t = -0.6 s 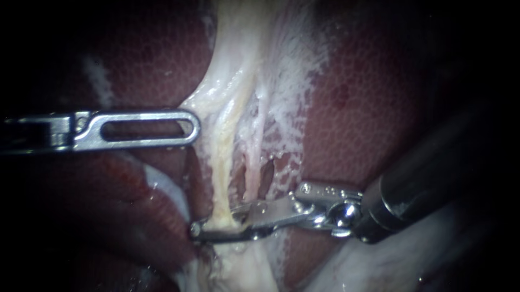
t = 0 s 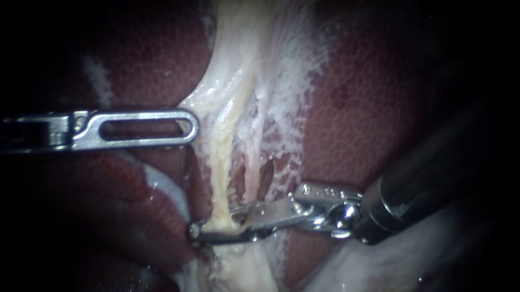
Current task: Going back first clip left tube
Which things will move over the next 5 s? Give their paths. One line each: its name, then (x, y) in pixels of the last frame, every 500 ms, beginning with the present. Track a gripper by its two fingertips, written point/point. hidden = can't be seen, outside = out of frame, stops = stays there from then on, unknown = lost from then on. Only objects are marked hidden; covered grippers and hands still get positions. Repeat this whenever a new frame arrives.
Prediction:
white surgical clip: (221, 231) (221, 230) (222, 230) (222, 229) (223, 227) (225, 225) (226, 224) (227, 224) (230, 225) stops
yellowish tube (cystic duct): (221, 173) (222, 171) (224, 170) (225, 169) (225, 168) (226, 168) (226, 167) (227, 167) (234, 169) (239, 170) (242, 171)
left gripper: (198, 127)/(196, 129) (198, 127)/(196, 129) (198, 127)/(196, 129) (198, 127)/(196, 129) (198, 127)/(195, 129) (197, 127)/(195, 129) (197, 127)/(194, 129) (197, 127)/(194, 129) (205, 134)/(202, 136) (214, 141)/(211, 143) (221, 147)/(218, 149)
right gripper: (191, 228)/(192, 238) (193, 225)/(195, 248) (195, 221)/(198, 257) (197, 218)/(201, 267) (232, 204)/(236, 255) (266, 189)/(271, 243) (300, 174)/(305, 231) (327, 151)/(332, 211) stops

